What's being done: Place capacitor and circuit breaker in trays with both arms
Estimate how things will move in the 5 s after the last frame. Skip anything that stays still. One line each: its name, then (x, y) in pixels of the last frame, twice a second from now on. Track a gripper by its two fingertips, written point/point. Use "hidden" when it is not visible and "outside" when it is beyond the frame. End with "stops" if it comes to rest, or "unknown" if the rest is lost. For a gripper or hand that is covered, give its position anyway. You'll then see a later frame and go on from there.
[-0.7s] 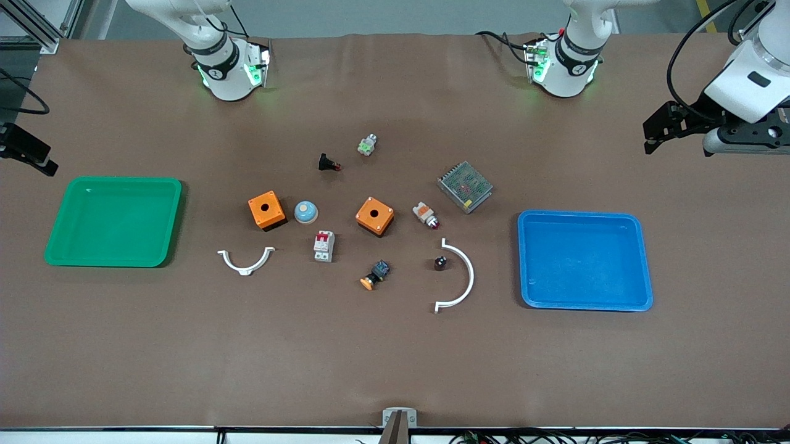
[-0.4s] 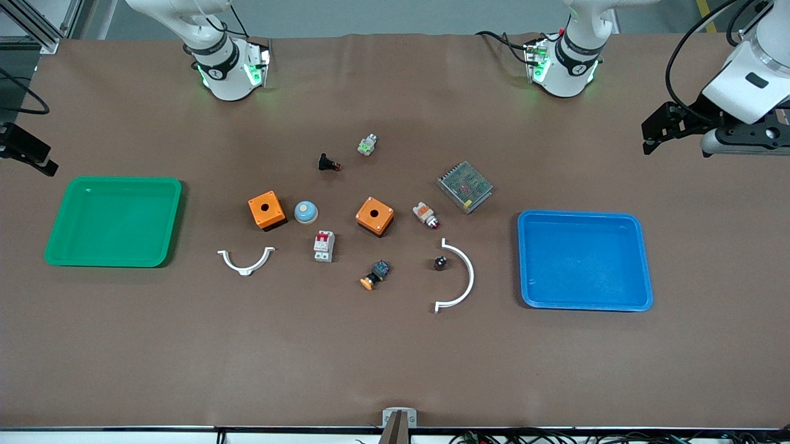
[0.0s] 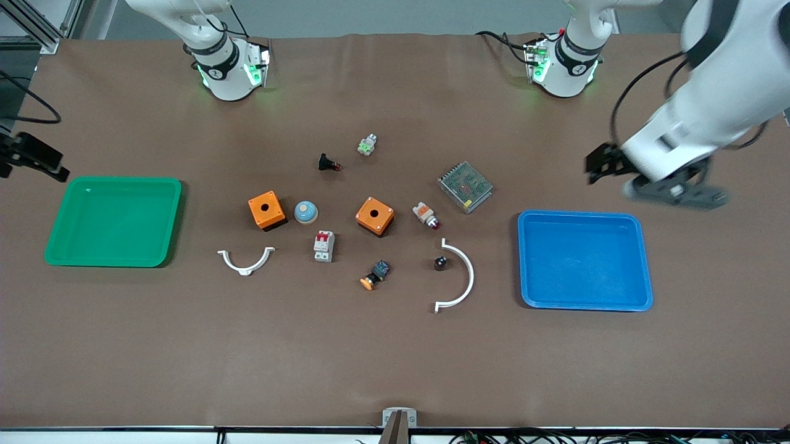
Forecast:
small black capacitor: (441, 263) hidden hidden hidden hidden hidden hidden (603, 261) (592, 259) stops
white circuit breaker with red switches: (323, 245) (323, 245) (323, 245) (323, 245) (323, 245) (323, 245) (322, 245) (305, 241) (173, 231) (113, 226) (77, 222)
robot's left gripper: (592, 181)/(641, 188) (470, 236)/(510, 239) (433, 257)/(461, 257) (429, 259)/(450, 259) (434, 262)/(445, 262) (480, 278)/(493, 277) (569, 273)/(583, 271) (604, 266)/(616, 264) (590, 259)/(602, 257) (583, 266)/(608, 263) (623, 266)/(665, 261)
robot's right gripper: (13, 173)/(66, 177) (110, 210)/(155, 208) (237, 231)/(274, 233) (287, 240)/(322, 243) (290, 250)/(324, 253) (307, 248)/(339, 251) (315, 244)/(331, 246) (302, 237)/(317, 239) (160, 228)/(176, 230) (62, 216)/(77, 217) (69, 220)/(83, 221)

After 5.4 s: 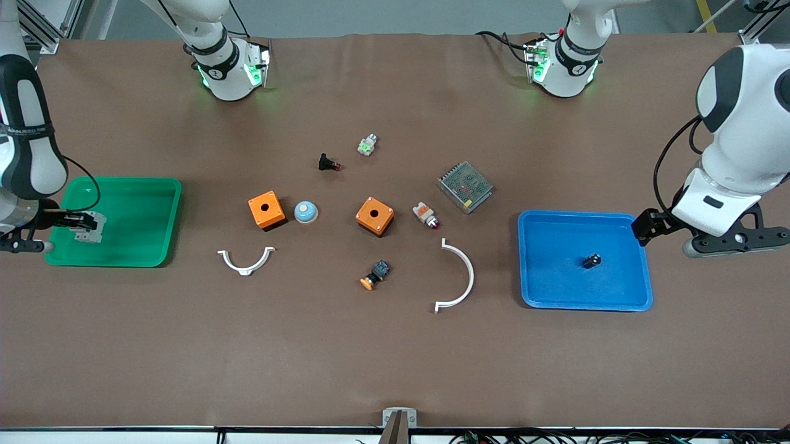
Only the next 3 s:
white circuit breaker with red switches: (89, 227) (106, 223) stops
robot's left gripper: (643, 242)/(692, 237) (647, 232)/(698, 226) (654, 212)/(709, 207) (673, 177)/(730, 176) (680, 152)/(735, 152) (674, 136)/(729, 137) (673, 137)/(728, 138)
robot's right gripper: (81, 225)/(95, 225) (98, 221)/(111, 222) (74, 219)/(106, 219) (54, 197)/(94, 199) (43, 179)/(89, 182) (14, 179)/(66, 181) outside/(52, 182)

